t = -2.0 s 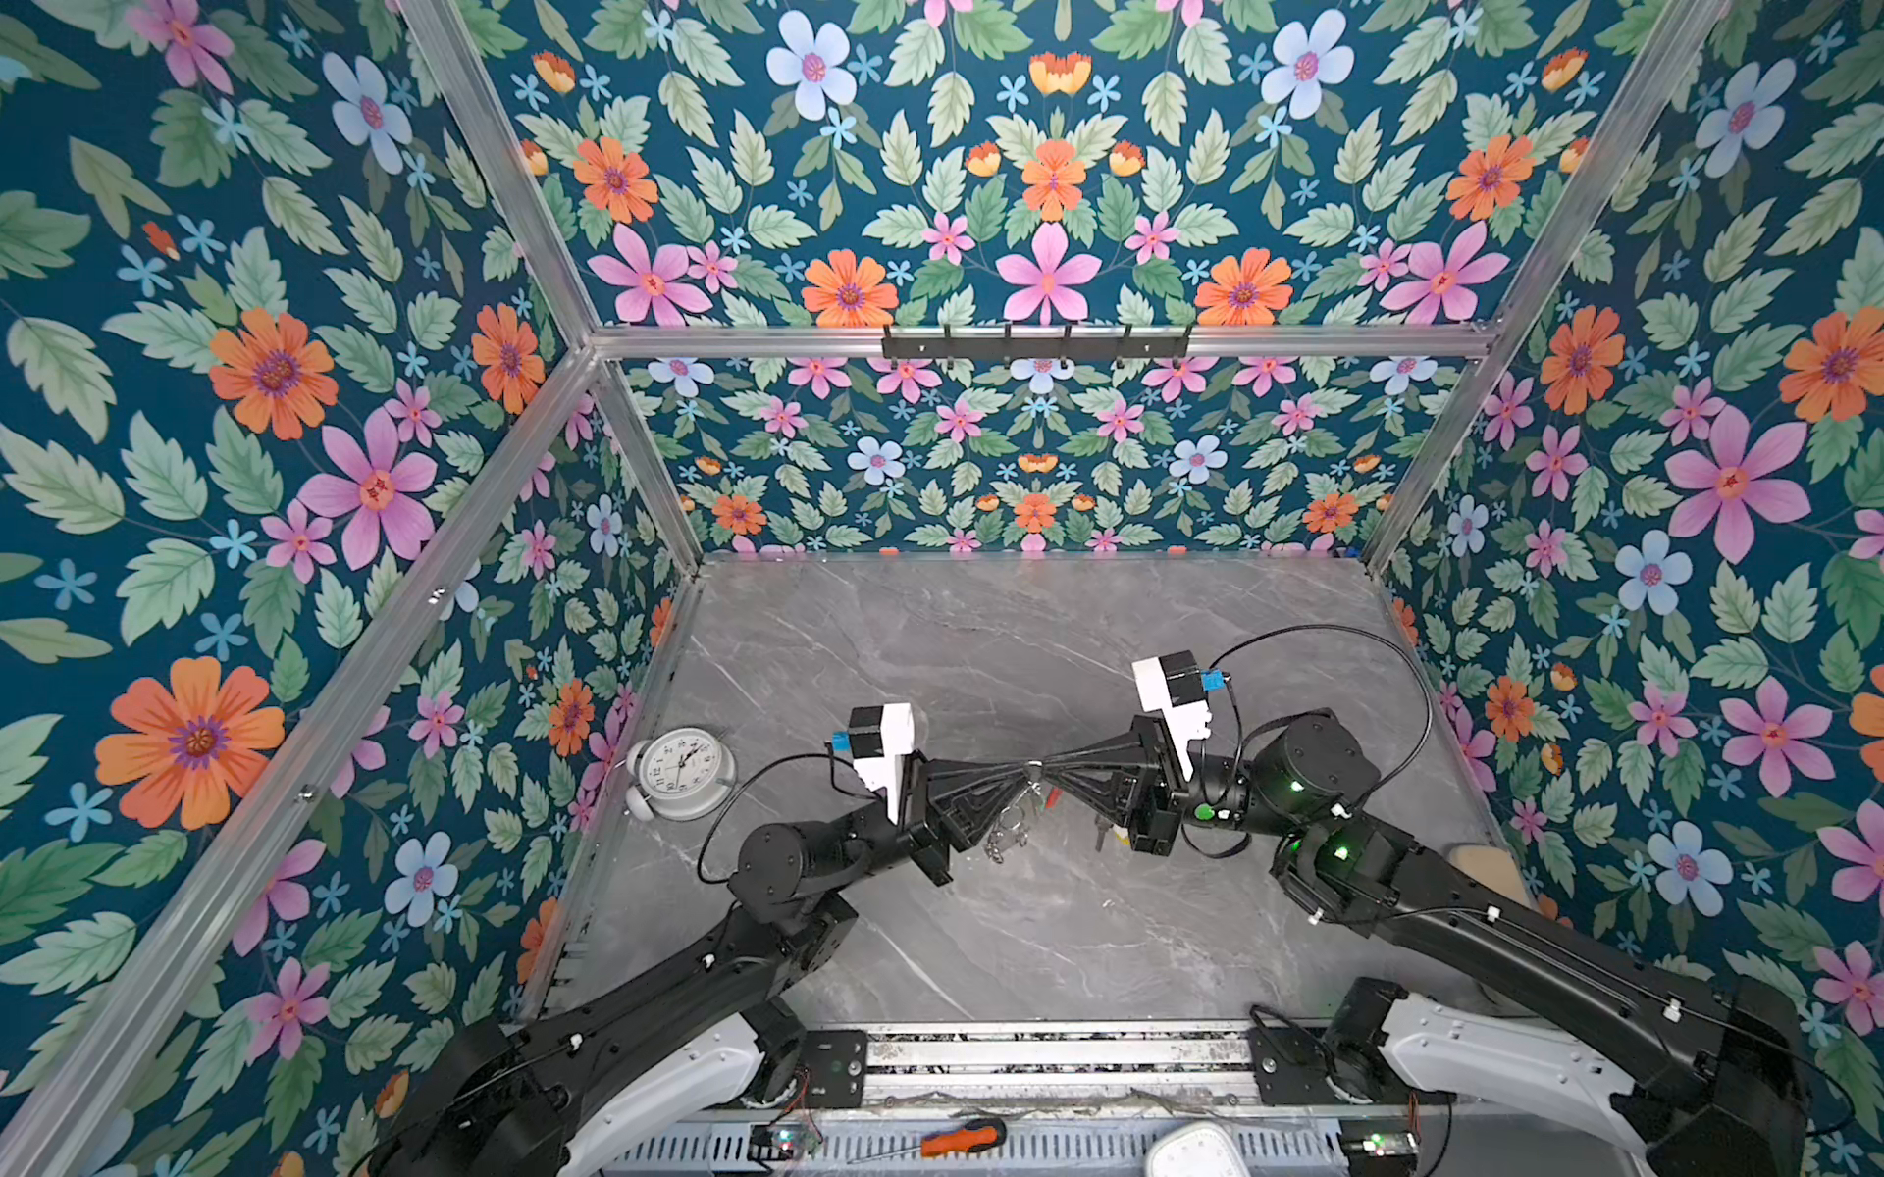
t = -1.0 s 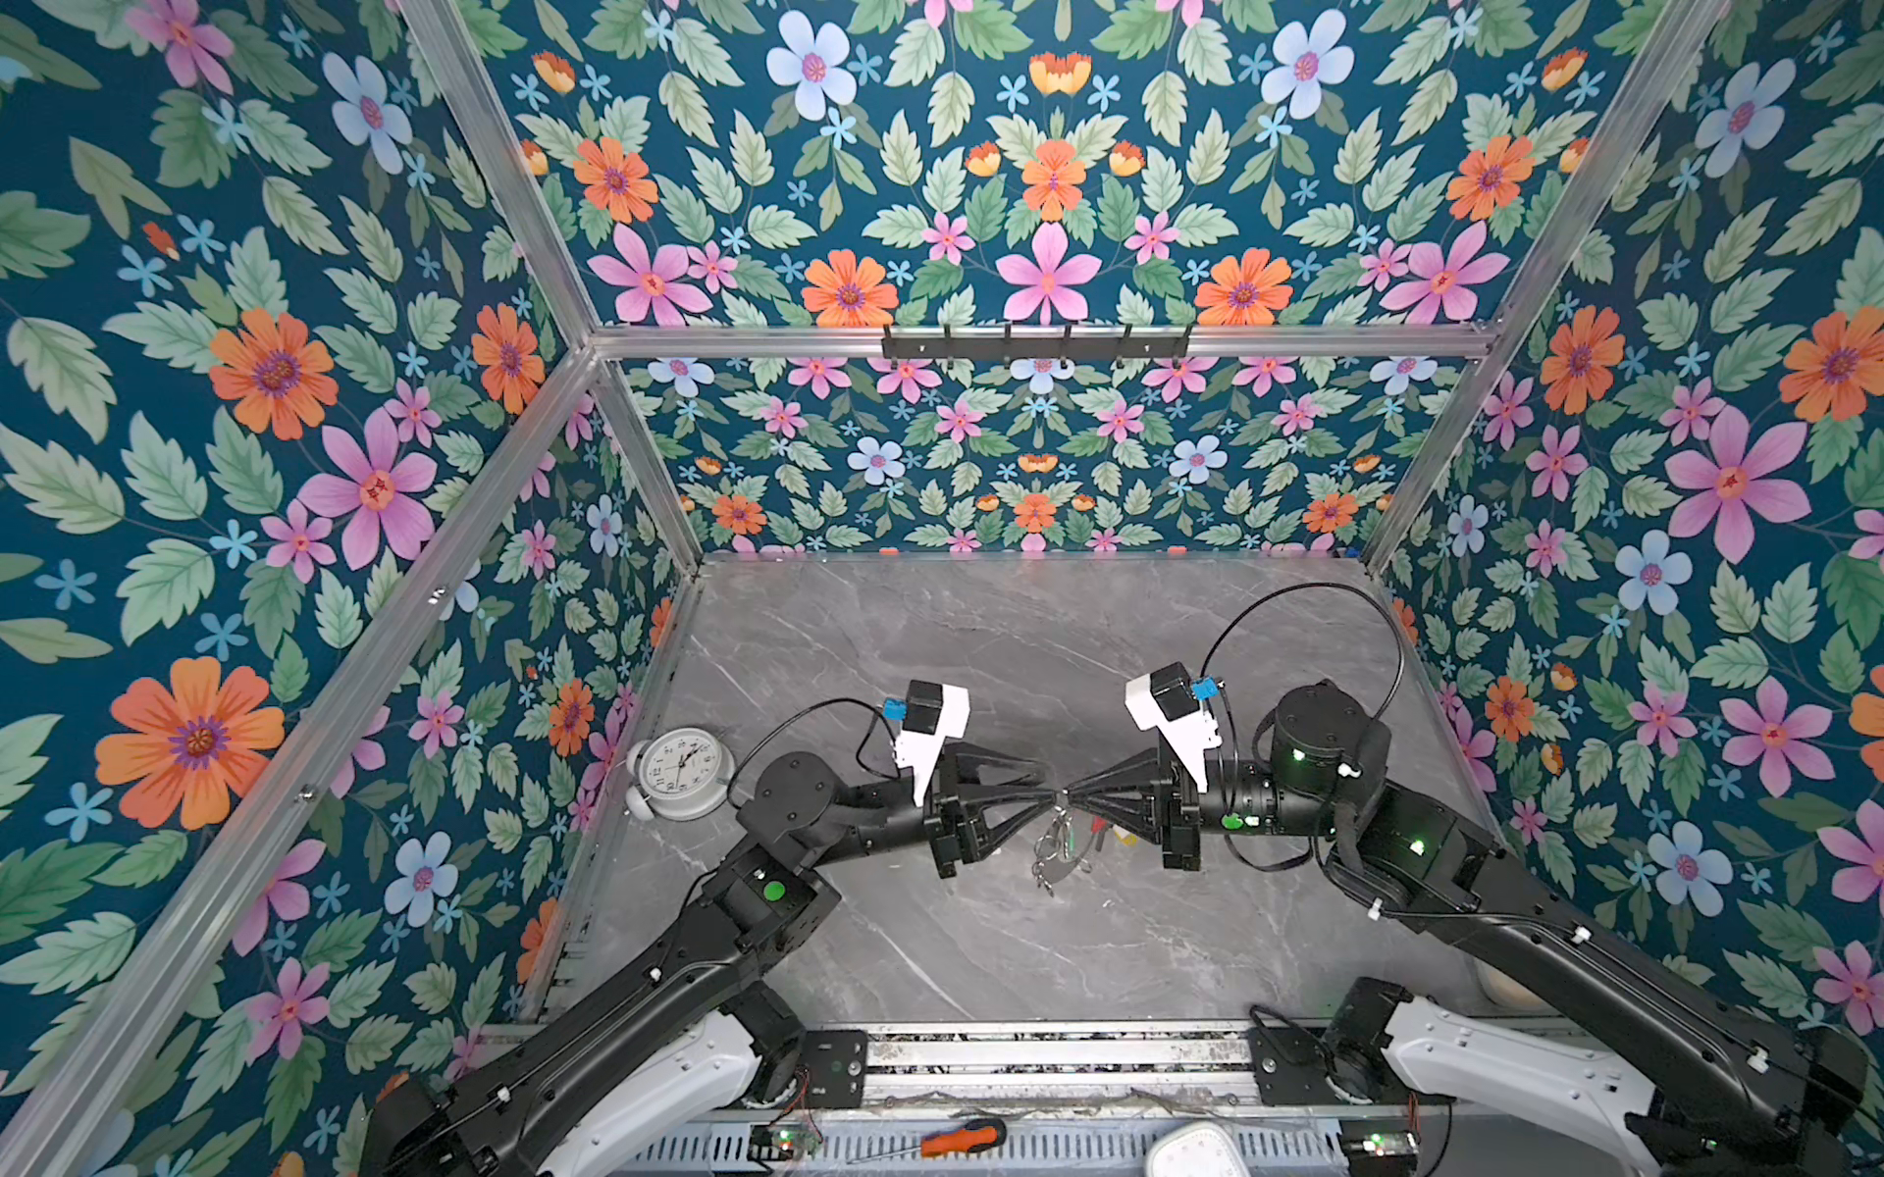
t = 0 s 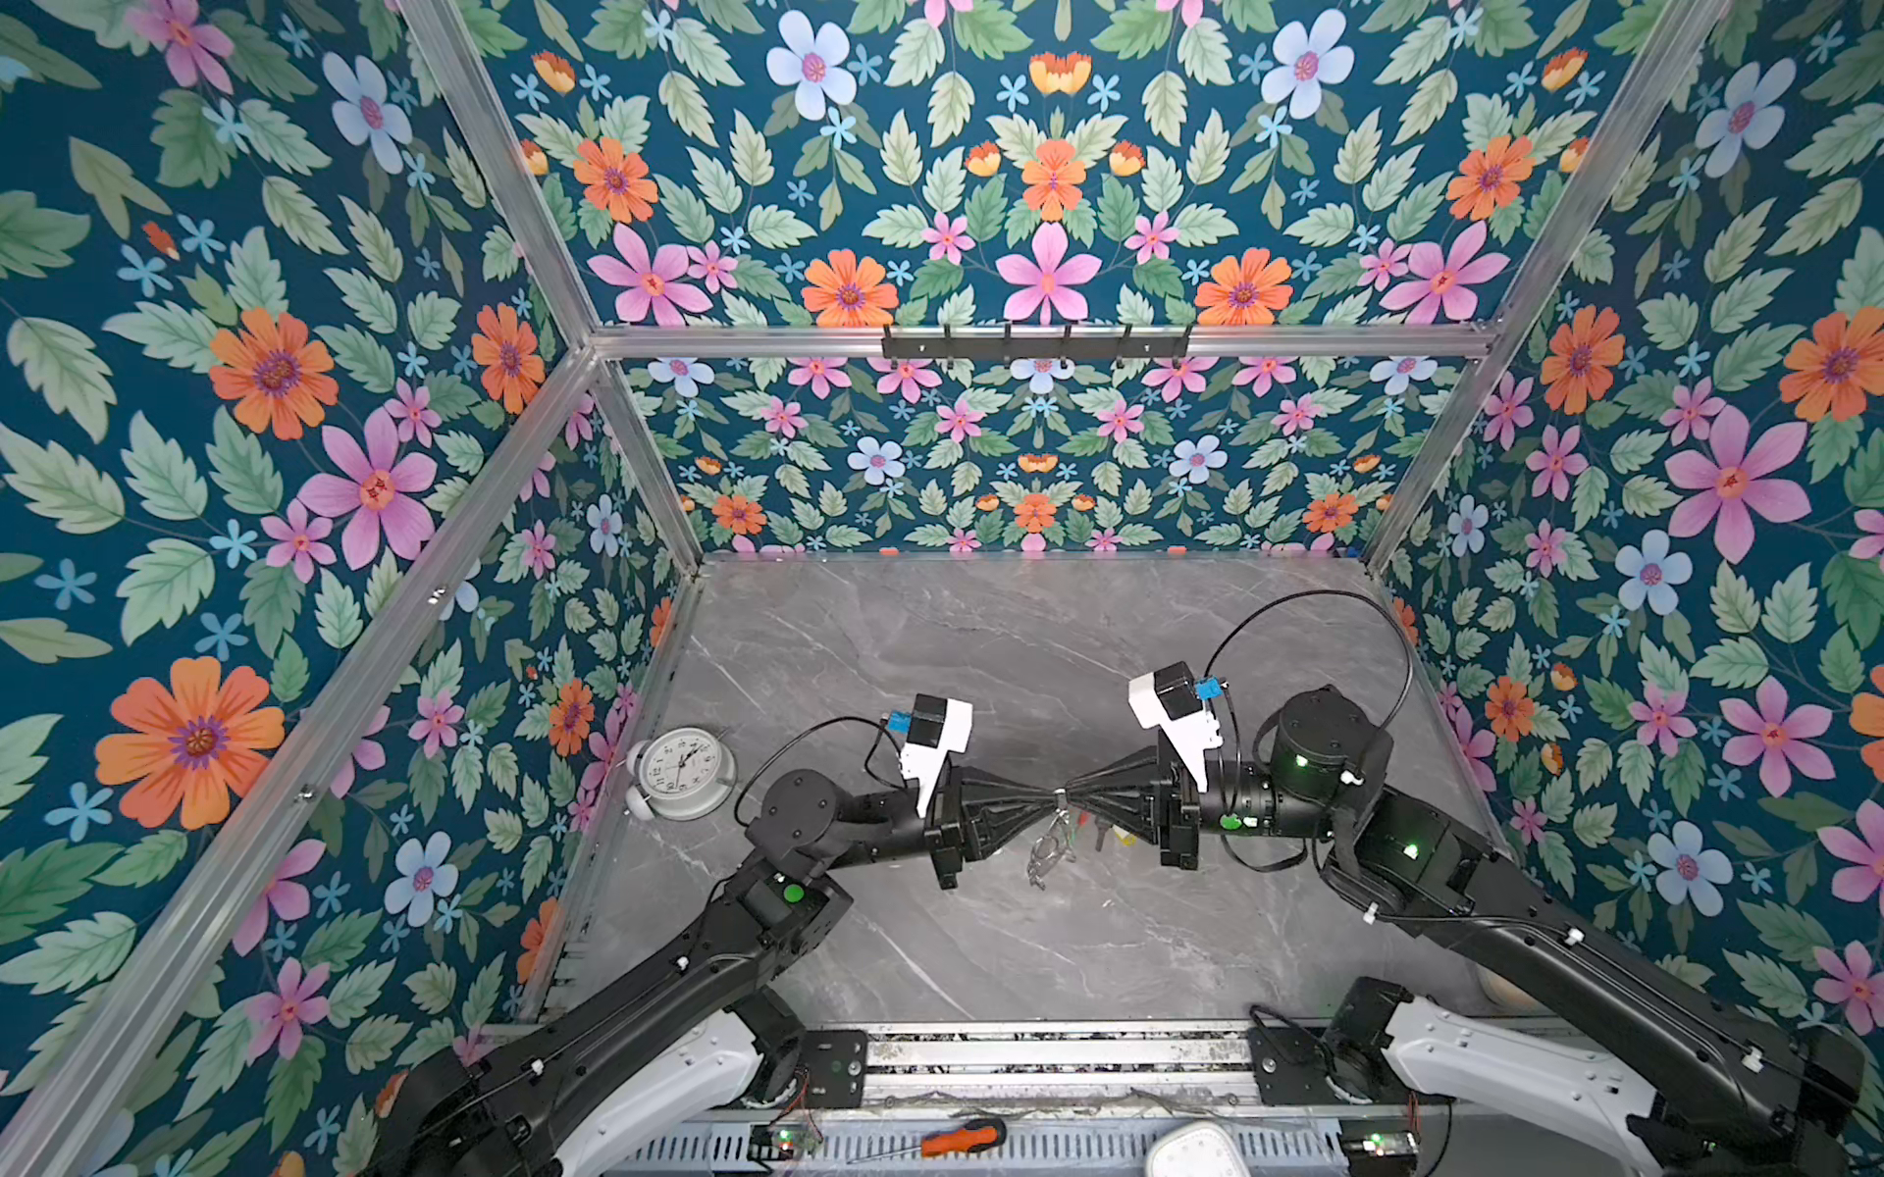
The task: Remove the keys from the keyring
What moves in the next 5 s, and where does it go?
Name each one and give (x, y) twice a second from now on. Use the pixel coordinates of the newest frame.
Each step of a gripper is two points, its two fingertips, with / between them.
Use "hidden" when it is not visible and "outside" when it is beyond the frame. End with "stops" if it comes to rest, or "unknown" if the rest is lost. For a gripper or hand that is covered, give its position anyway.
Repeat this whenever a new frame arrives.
large metal keyring: (1051, 839) (1038, 824) (1034, 814) (1054, 806) (1051, 815) (1080, 833) (1088, 845) (1092, 843) (1077, 853) (1060, 842) (1039, 803)
red-capped key: (1077, 821) (1058, 791) (1045, 762) (1039, 753) (1039, 765) (1063, 786) (1068, 810) (1064, 820) (1054, 836) (1027, 833) (1018, 753)
green-capped key: (1057, 830) (1046, 811) (1040, 797) (1048, 792) (1045, 803) (1074, 818) (1077, 833) (1077, 833) (1069, 877) (1042, 877) (1036, 786)
robot's left gripper: (1055, 800)/(1055, 801) (1038, 774)/(1038, 774) (1034, 764)/(1034, 765) (1034, 761)/(1034, 761) (1025, 752)/(1027, 777) (1046, 769)/(1049, 795) (1068, 799)/(1070, 815) (1073, 814)/(1073, 817) (1074, 811)/(1074, 812) (1061, 798)/(1061, 798) (1035, 765)/(1035, 766)
robot's right gripper: (1068, 792)/(1069, 788) (1067, 777)/(1073, 749) (1050, 768)/(1053, 755) (1047, 765)/(1047, 761) (1057, 768)/(1057, 766) (1080, 801)/(1080, 800) (1084, 817)/(1084, 815) (1082, 808)/(1083, 806) (1081, 806)/(1081, 805) (1079, 815)/(1089, 780) (1060, 818)/(1076, 776)

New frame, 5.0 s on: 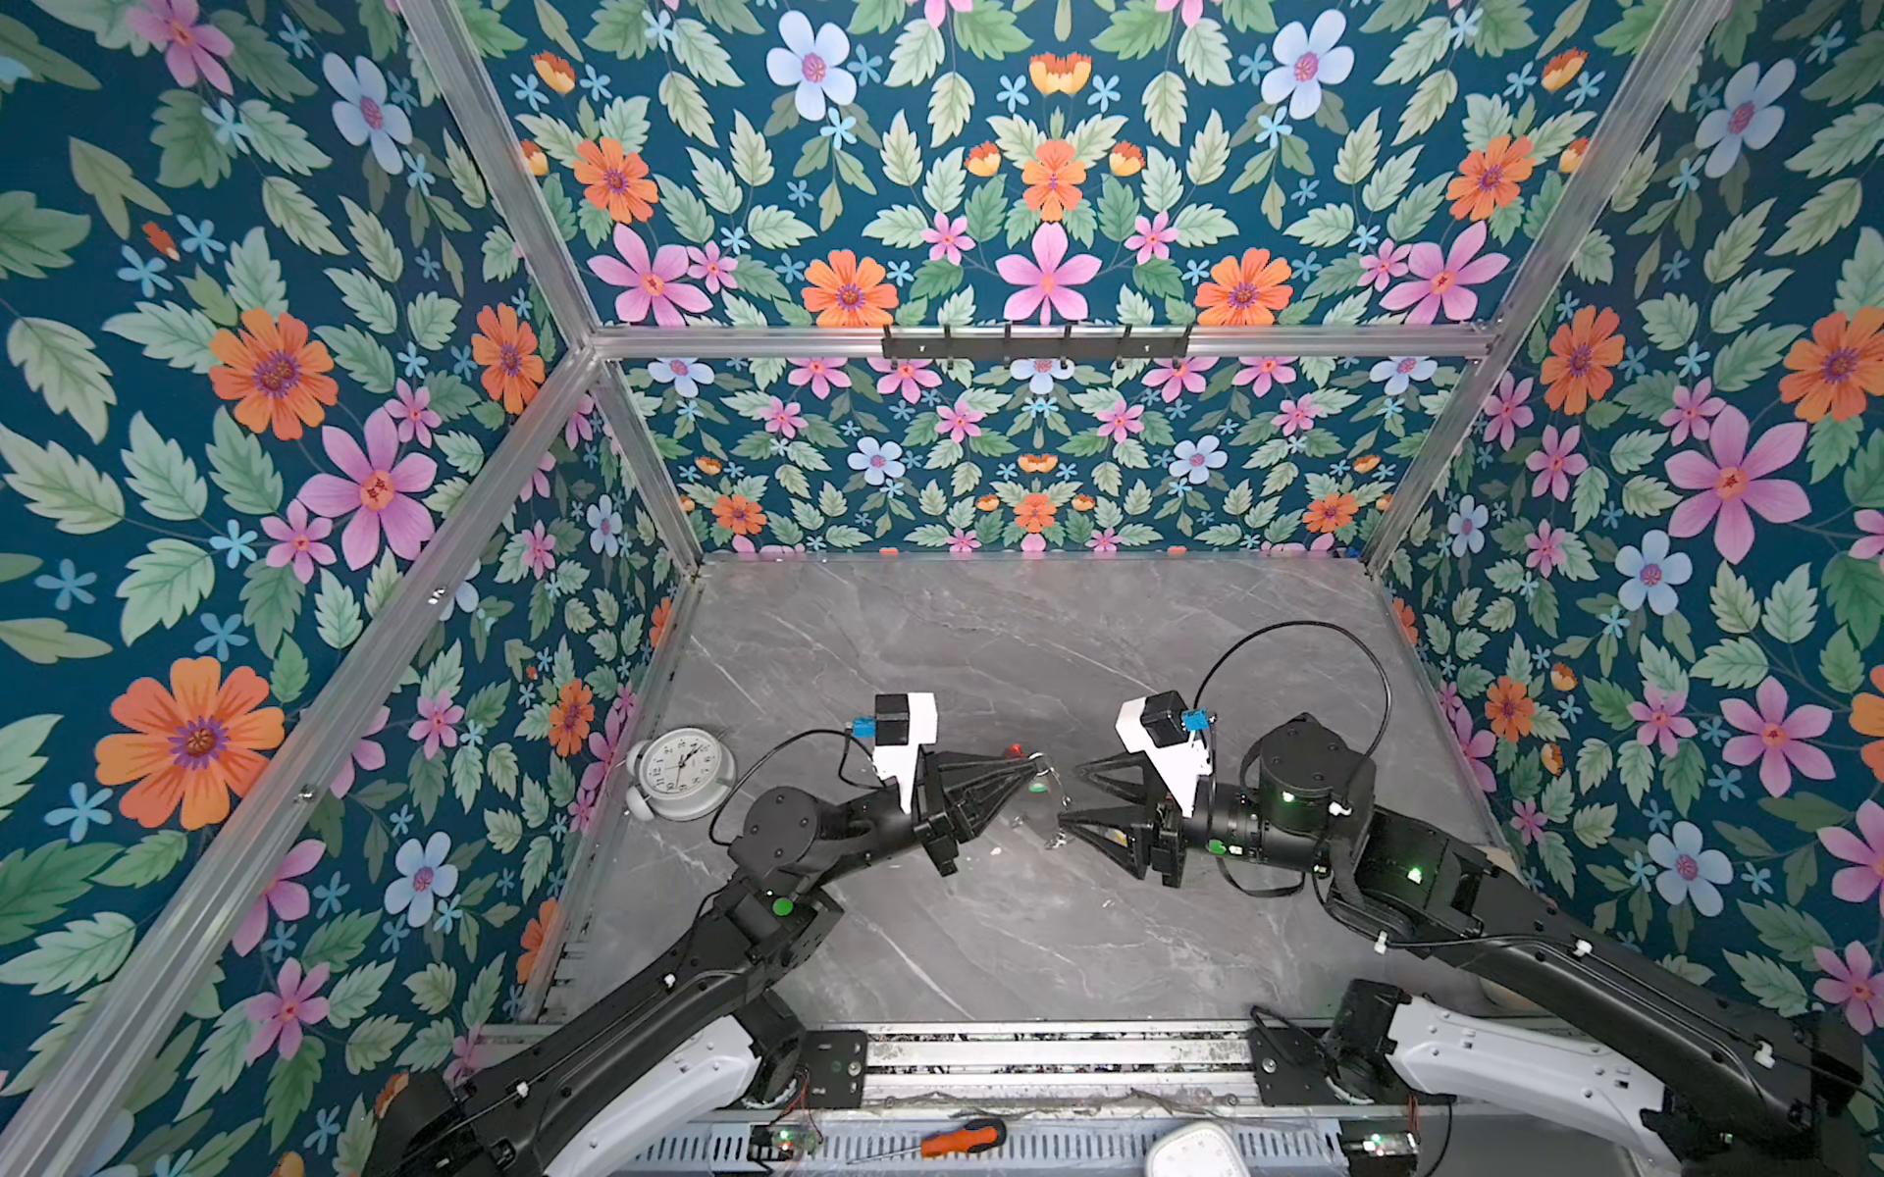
large metal keyring: (1039, 803) (1044, 784) (1045, 778) (1043, 775) (1034, 773) (1032, 784) (1034, 801) (1036, 818) (1030, 821) (1048, 836) (1055, 850)
red-capped key: (1018, 753) (1026, 758) (1023, 763) (1017, 771) (1009, 782) (1010, 781) (1014, 773) (1018, 765) (1027, 762) (1057, 794) (1064, 817)
green-capped key: (1036, 786) (1039, 783) (1033, 779) (1035, 767) (1033, 770) (1033, 780) (1033, 790) (1033, 800) (1030, 803) (1051, 821) (1061, 836)
robot's left gripper: (1035, 765)/(1035, 766) (1029, 757)/(1029, 757) (1030, 752)/(1030, 753) (1030, 741)/(1030, 742) (1027, 733)/(1028, 734) (1021, 752)/(1022, 752) (1019, 769)/(1019, 770) (1023, 782)/(1023, 782) (1023, 781)/(1023, 782) (1032, 771)/(1037, 797) (1060, 796)/(1062, 812)
robot's right gripper: (1060, 818)/(1076, 776) (1038, 803)/(1060, 764) (1040, 789)/(1053, 767) (1044, 775)/(1046, 772) (1038, 779)/(1040, 775) (1029, 806)/(1044, 775) (1069, 774)/(1081, 742) (1038, 779)/(1039, 765) (1035, 781)/(1035, 780) (1064, 792)/(1064, 790) (1074, 811)/(1074, 810)

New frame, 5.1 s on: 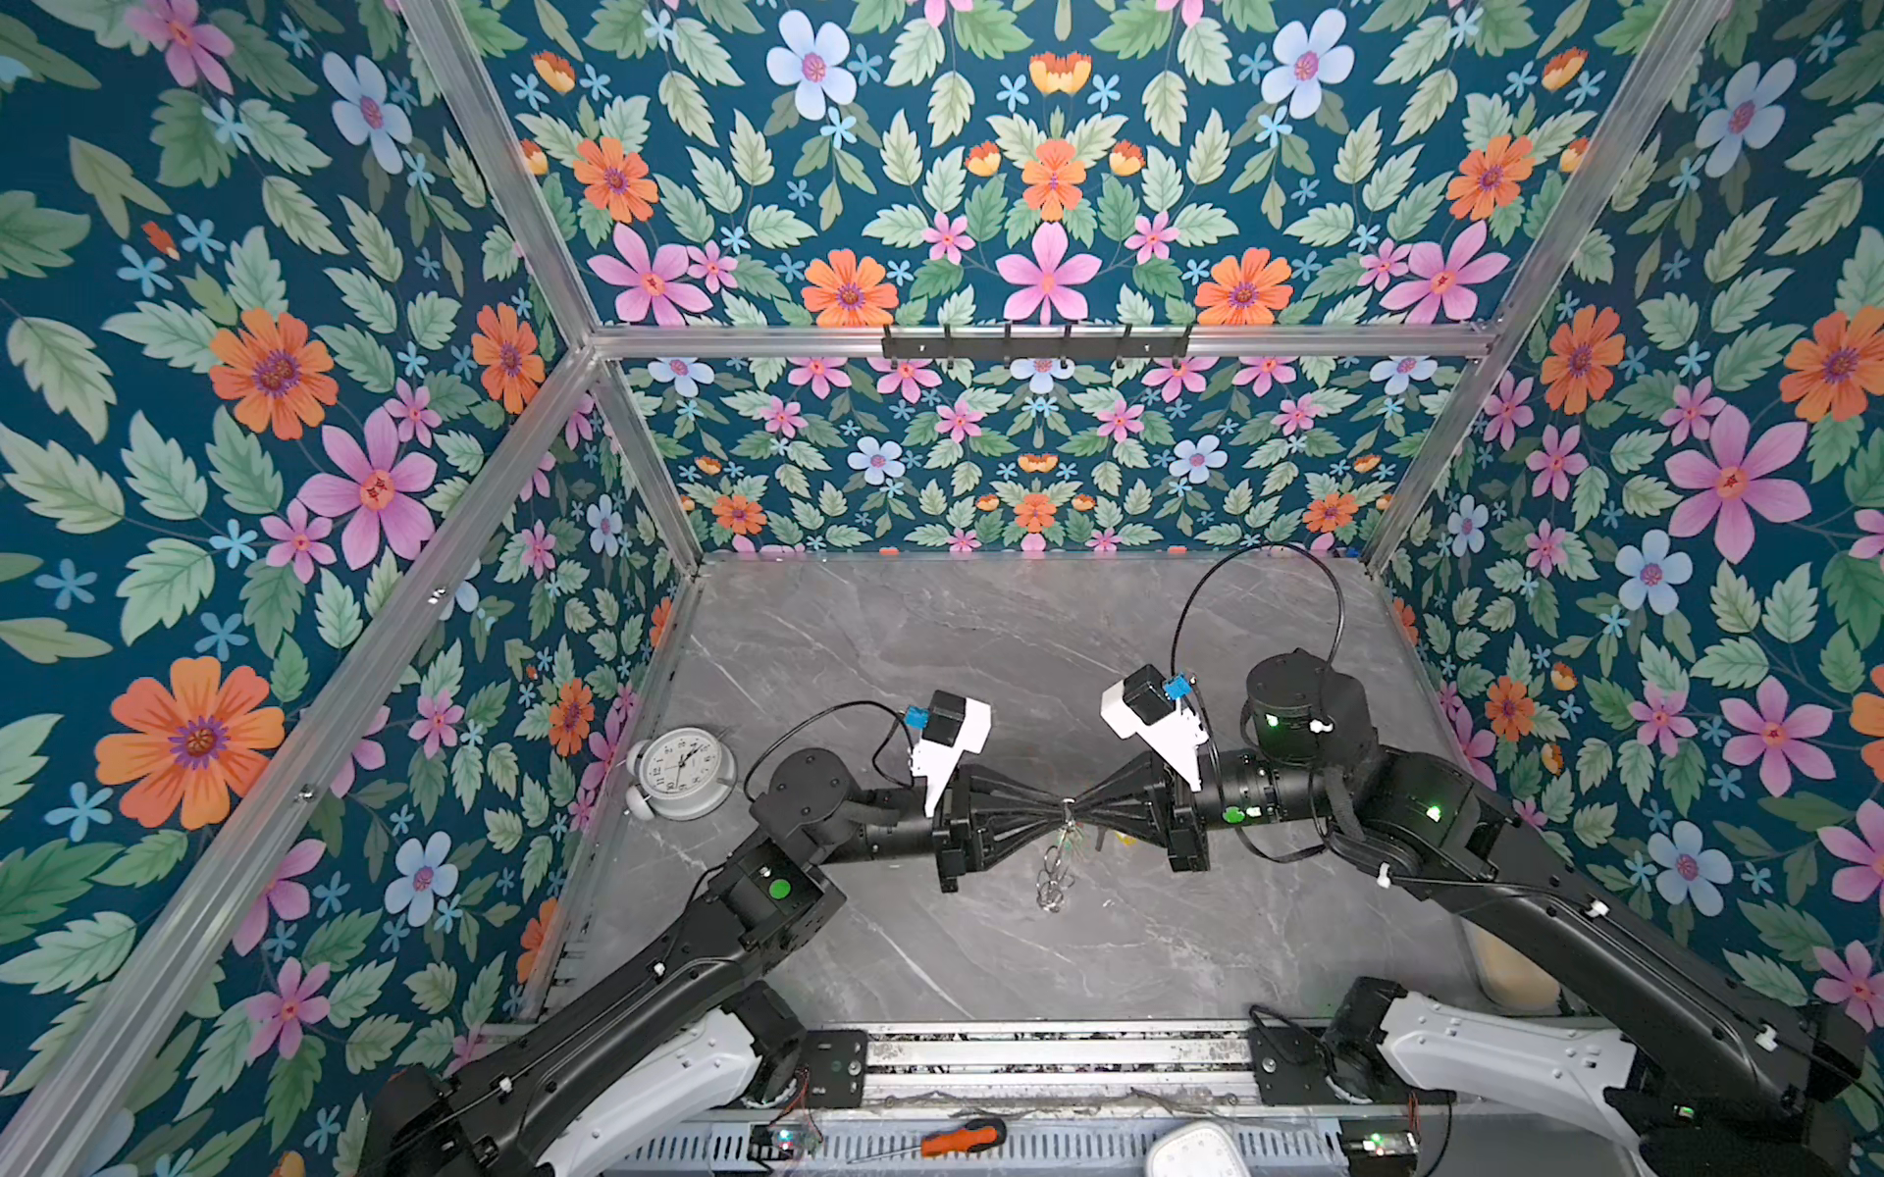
red-capped key: (1066, 821) (1066, 821) (1063, 788) (1045, 766) (1051, 771) (1048, 777) (1042, 781) (1040, 784) (1050, 798) (1043, 807) (1047, 823)
robot's left gripper: (1063, 806)/(1064, 817) (1069, 810)/(1070, 812) (1057, 803)/(1057, 804) (1042, 786)/(1042, 787) (1043, 785)/(1043, 786) (1043, 785)/(1043, 785) (1039, 789)/(1039, 790) (1044, 805)/(1044, 806) (1053, 827)/(1053, 827) stops
robot's right gripper: (1073, 810)/(1074, 809) (1072, 806)/(1073, 805) (1080, 809)/(1088, 773) (1054, 839)/(1060, 798) (1044, 822)/(1049, 794) (1034, 813)/(1038, 797) (1052, 814)/(1053, 812) (1071, 814)/(1072, 812) (1075, 817)/(1076, 815) (1071, 827)/(1071, 825) (1064, 831)/(1064, 829)

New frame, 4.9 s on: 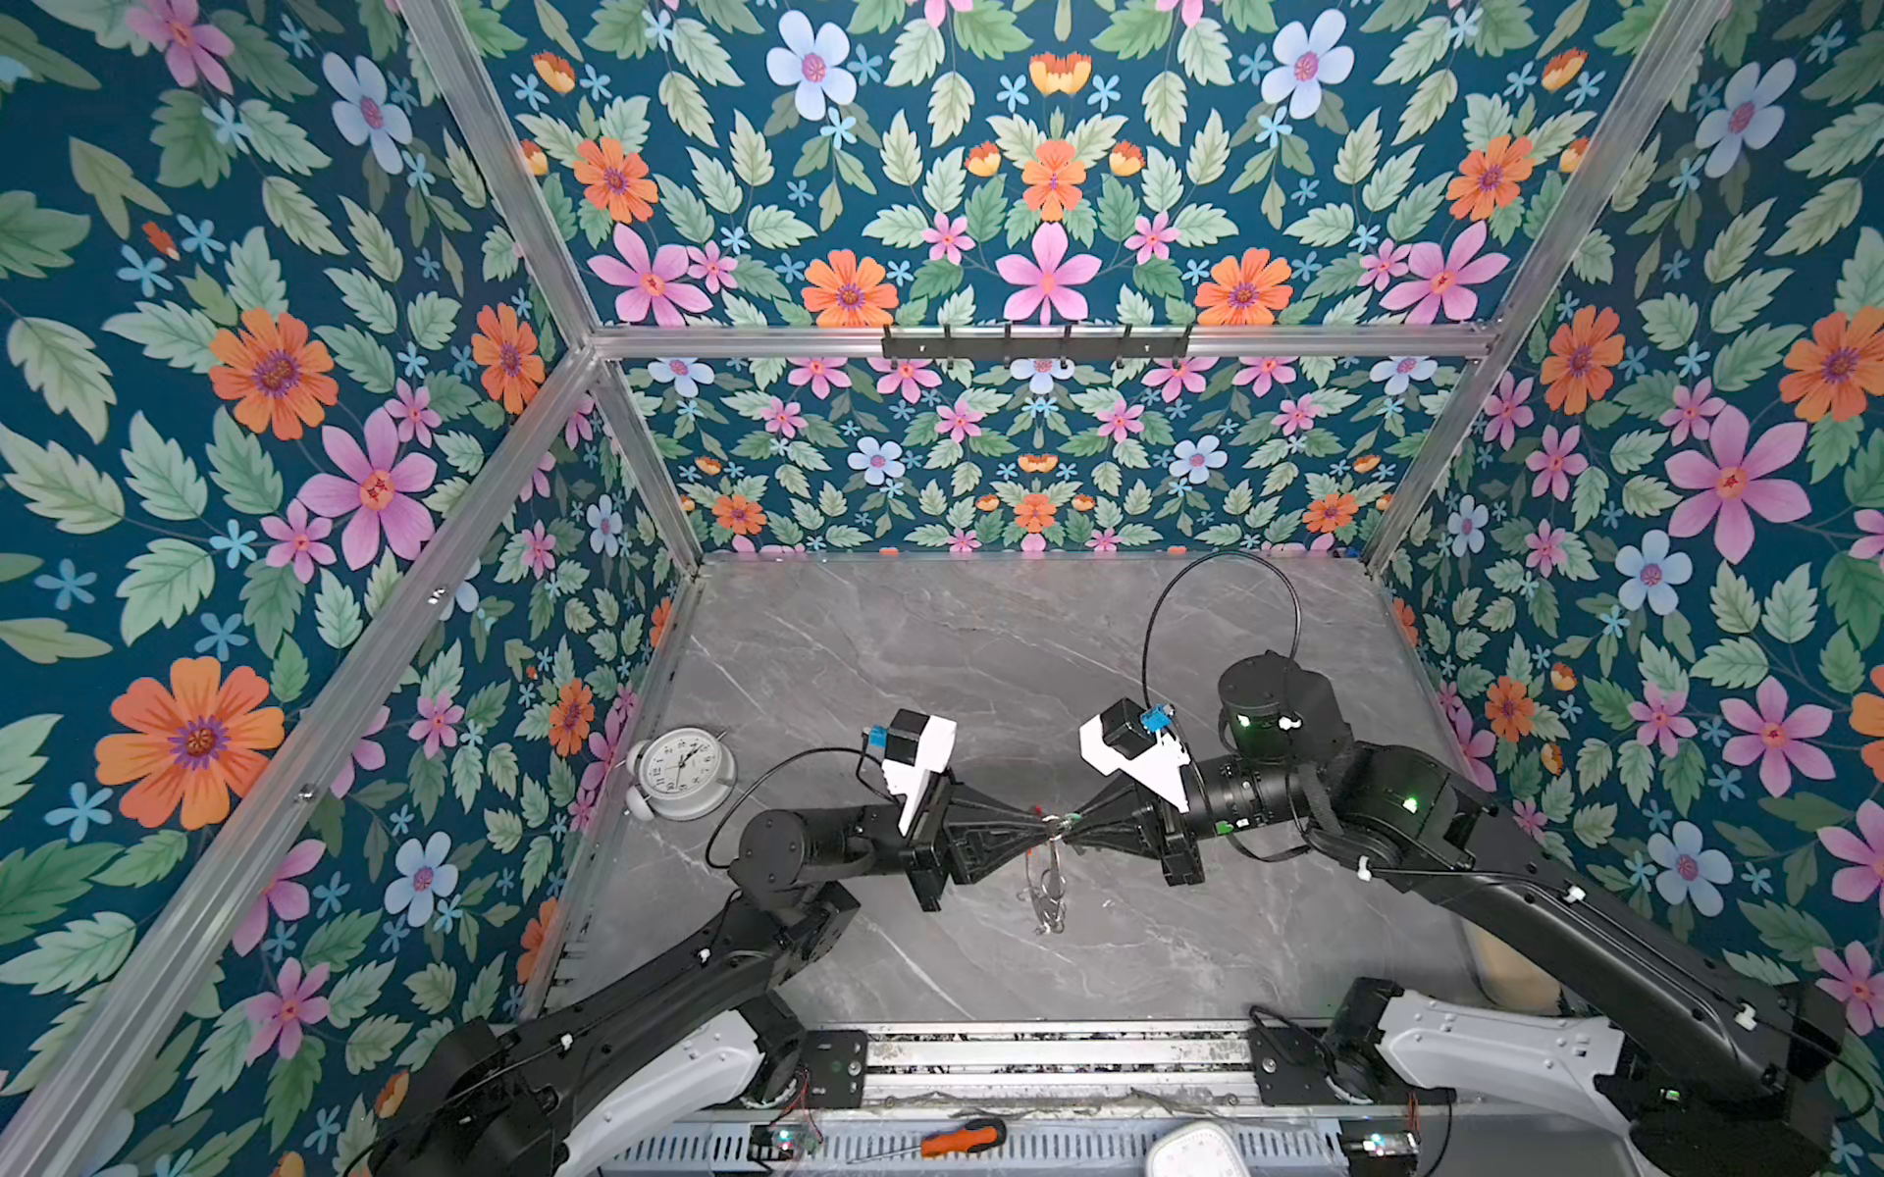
large metal keyring: (1048, 877) (1045, 868) (1023, 846) (1018, 839) (1016, 834) (1016, 829) (1018, 826) (1036, 817) (1054, 809) (1057, 820) (1060, 831)
red-capped key: (1048, 821) (1042, 833) (1049, 798) (1044, 781) (1036, 773) (1032, 767) (1032, 764) (1044, 759) (1057, 753) (1057, 763) (1057, 773)
green-capped key: (1066, 824) (1054, 824) (1037, 821) (1034, 818) (1035, 814) (1031, 808) (1030, 806) (1046, 800) (1063, 794) (1068, 805) (1073, 816)
robot's left gripper: (1048, 831)/(1048, 832) (1043, 815)/(1043, 816) (1034, 794)/(1034, 795) (1027, 792)/(1027, 793) (1023, 788)/(1023, 789) (1018, 782)/(1018, 783) (1018, 780)/(1018, 781) (1017, 781)/(1017, 782) (1009, 764)/(1014, 796) (1047, 779)/(1051, 809) (1064, 800)/(1065, 814)
robot's right gripper: (1065, 831)/(1065, 829) (1056, 832)/(1056, 830) (1037, 829)/(1037, 827) (1034, 843)/(1037, 813) (1077, 811)/(1081, 769) (1042, 784)/(1045, 754) (1028, 789)/(1030, 773) (1029, 782)/(1029, 780) (1063, 762)/(1063, 761) (1082, 794)/(1082, 793) (1075, 798)/(1075, 797)

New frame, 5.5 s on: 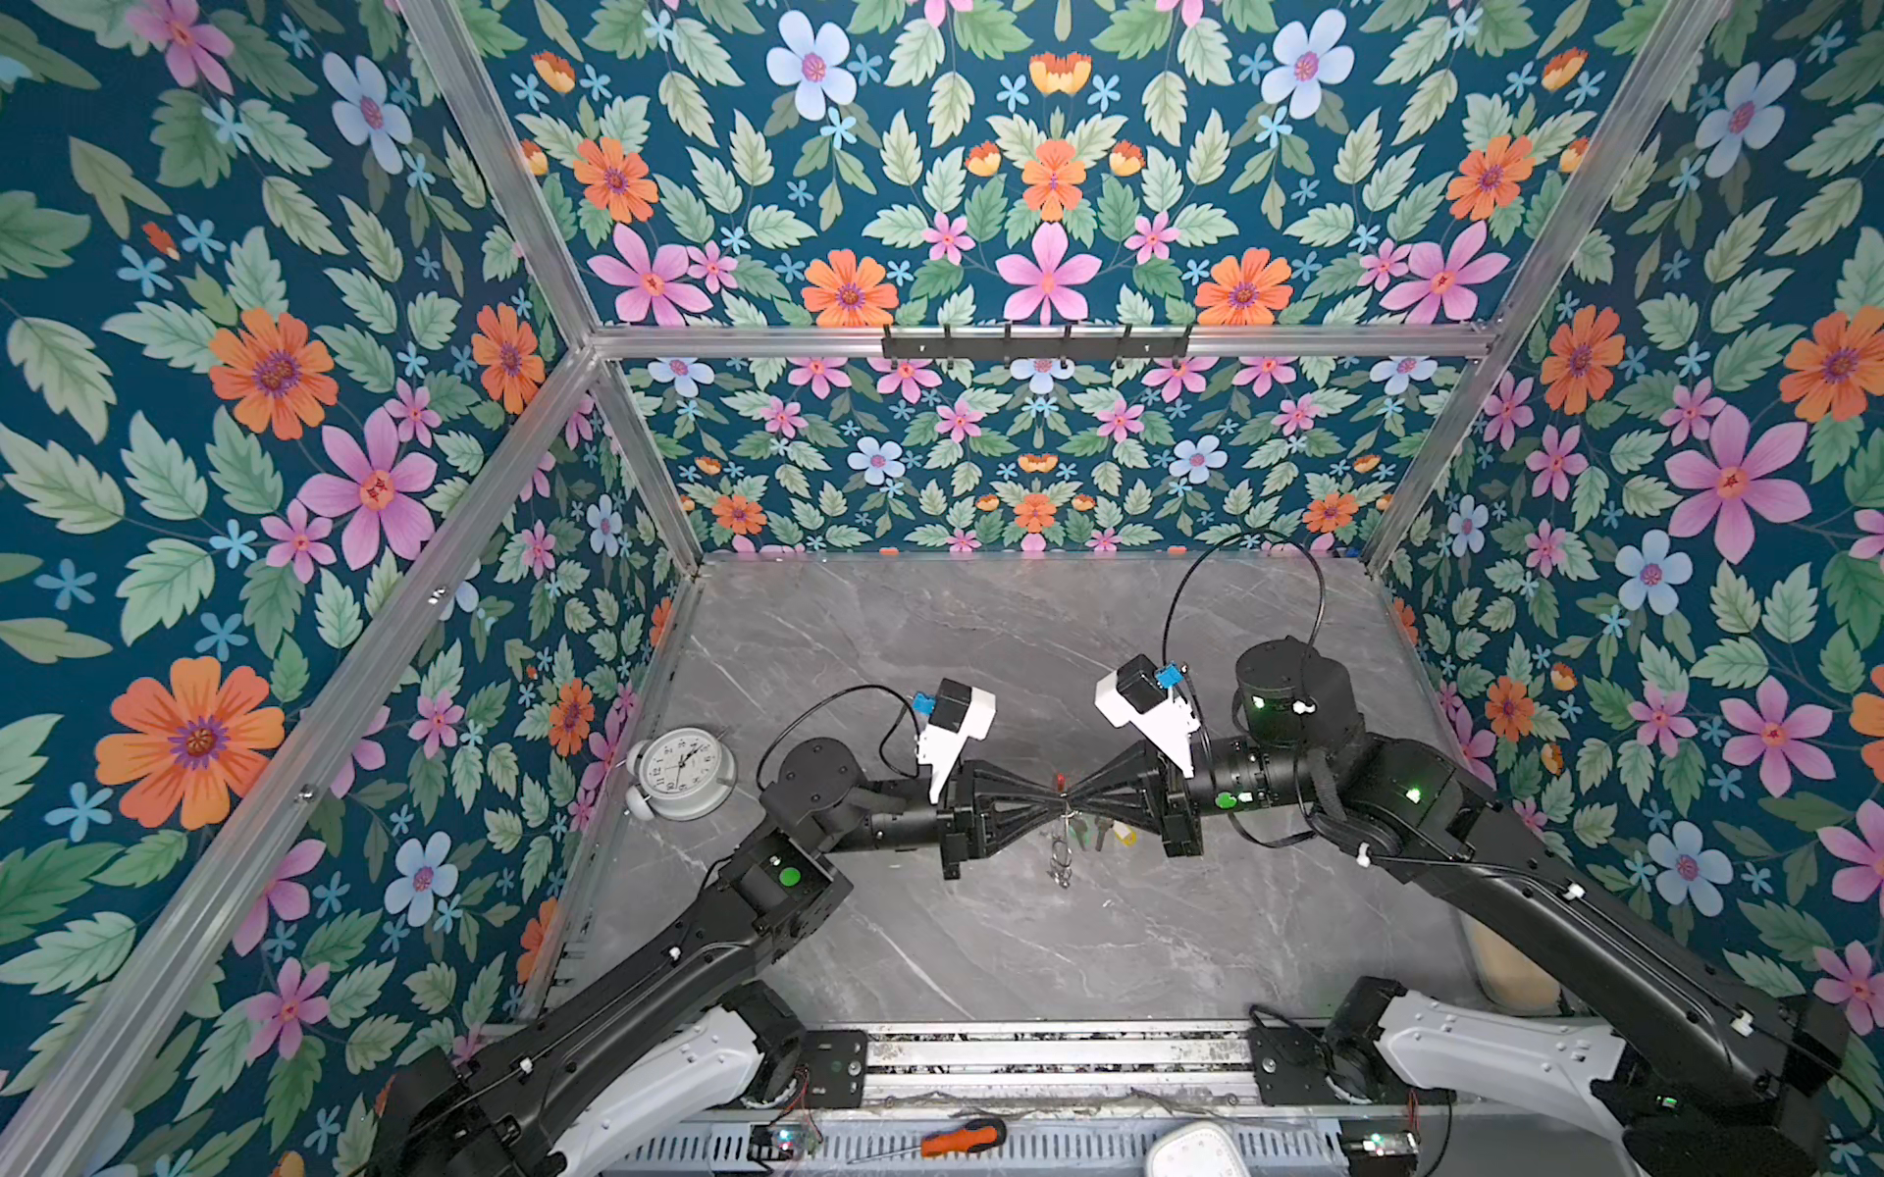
large metal keyring: (1063, 842) (1056, 843) (1049, 844) (1042, 844) (1041, 843) (1039, 843) (1031, 843) (1018, 843) (1021, 838) stops
green-capped key: (1077, 827) (1069, 822) (1060, 817) (1051, 812) (1048, 825) (1045, 834) (1038, 839) (1037, 839) (1038, 824) (1033, 813) (1032, 809)
robot's left gripper: (1066, 805)/(1066, 809) (1057, 804)/(1057, 804) (1040, 802)/(1040, 803) (1037, 796)/(1037, 797) (1037, 794)/(1037, 795) (1036, 790)/(1036, 791) (1035, 793)/(1035, 794) (1033, 798)/(1033, 799) (1027, 789)/(1027, 789) stops
robot's right gripper: (1070, 797)/(1071, 796) (1074, 796)/(1079, 762) (1074, 826)/(1079, 780) (1052, 826)/(1055, 792) (1048, 814)/(1049, 802) (1049, 811)/(1049, 809) (1037, 821)/(1037, 819) (1044, 835)/(1044, 812) (1078, 813)/(1079, 772) (1038, 799)/(1038, 779) (1036, 787)/(1038, 775)

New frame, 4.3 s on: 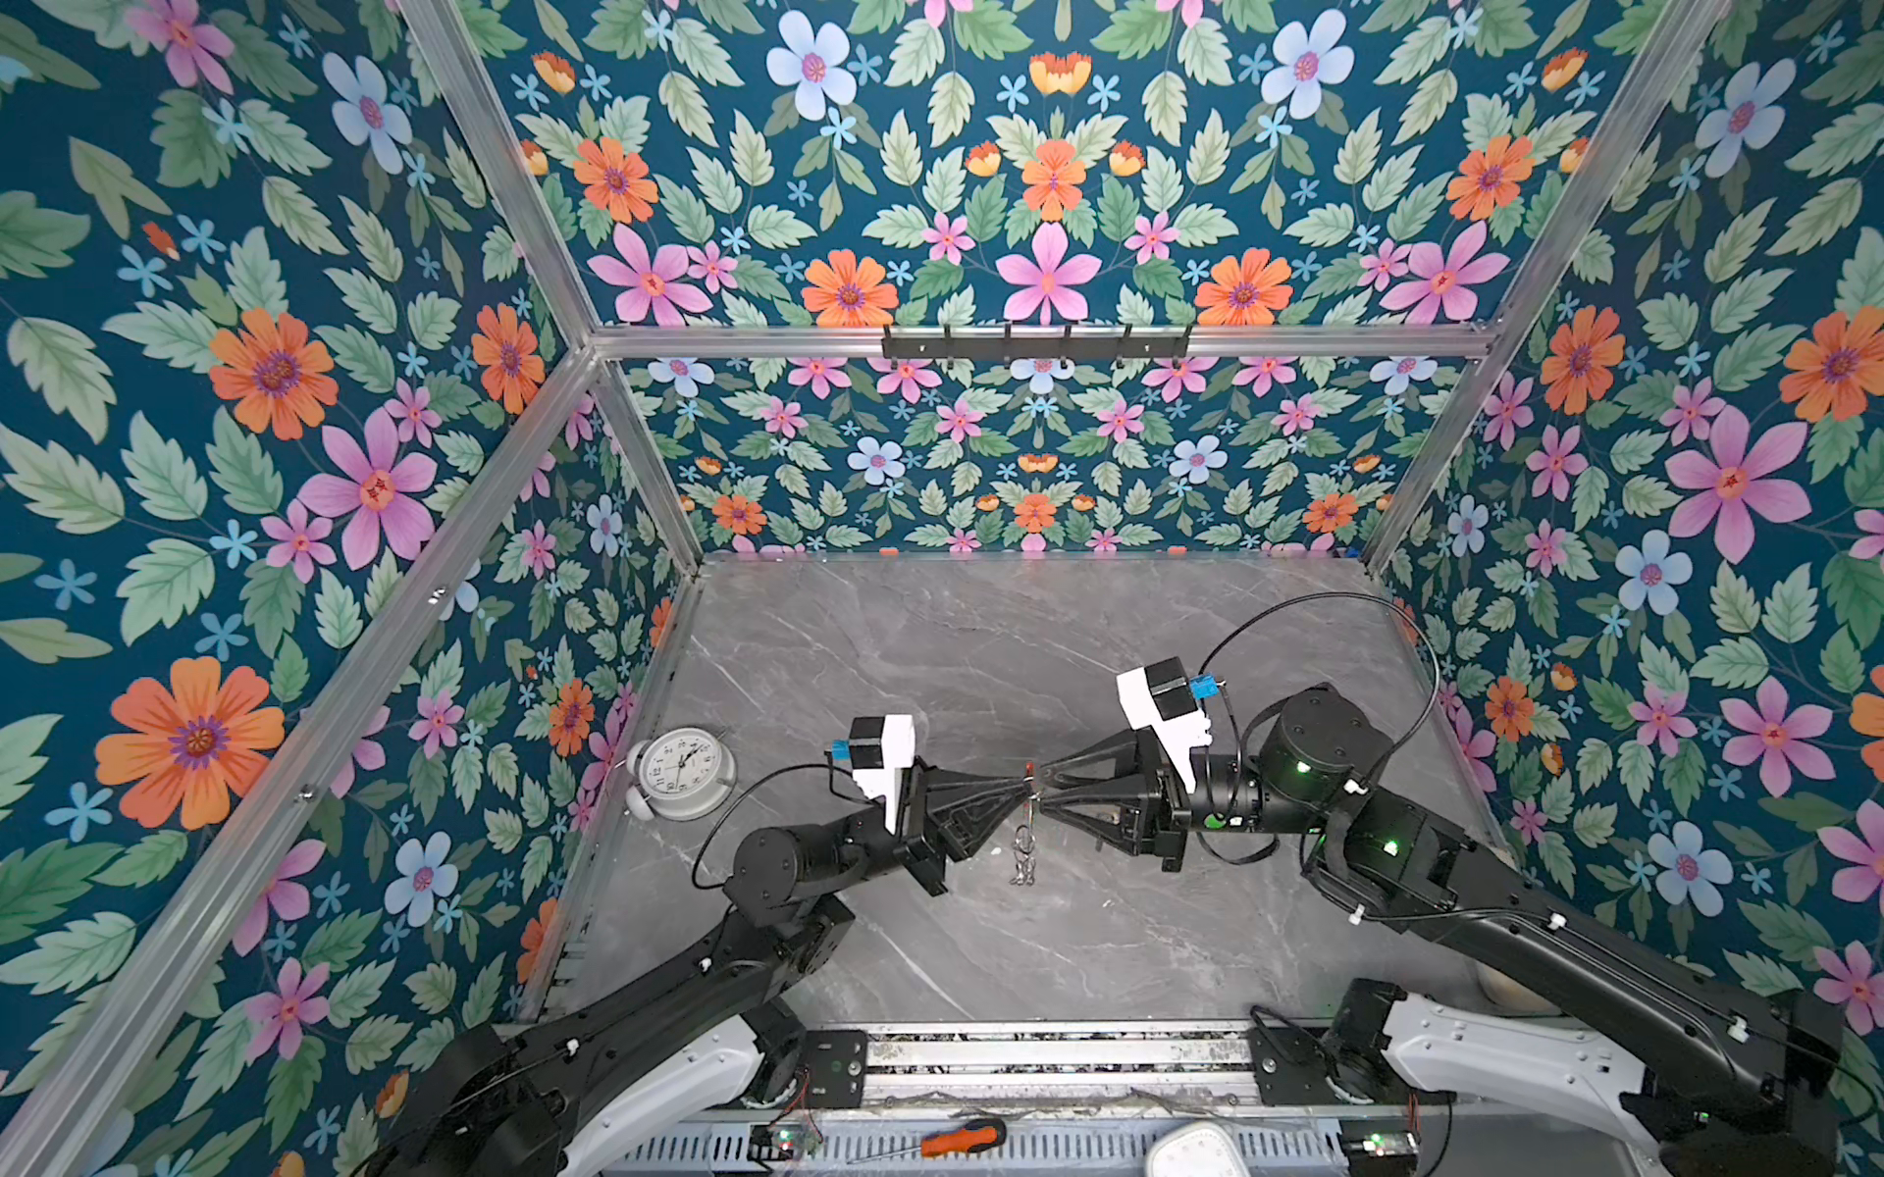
red-capped key: (1030, 774) (1027, 768) (1027, 768) (1027, 766) (1030, 772) (1032, 782) (1035, 792) (1046, 800) stops
green-capped key: (1033, 815) (1033, 809) (1031, 809) (1030, 809) (1033, 814) (1037, 818) (1042, 822) (1056, 828) stops
robot's left gripper: (1025, 785)/(1025, 786) (1022, 784)/(1022, 785) (1020, 780)/(1020, 781) (1022, 782)/(1022, 783) (1026, 784)/(1026, 785) (1025, 785)/(1025, 786) (1025, 786)/(1025, 787) (1027, 770)/(1029, 795) (1051, 770)/(1055, 796) (1068, 798)/(1069, 806) (1056, 808)/(1056, 809)
robot's right gripper: (1041, 800)/(1041, 774) (1042, 797)/(1043, 778) (1036, 792)/(1038, 770) (1043, 791)/(1049, 752) (1031, 795)/(1032, 777) (1037, 792)/(1037, 783) (1037, 789)/(1037, 787) (1048, 794)/(1048, 792) (1069, 802)/(1070, 800) (1073, 798)/(1073, 797) (1067, 803)/(1073, 779)

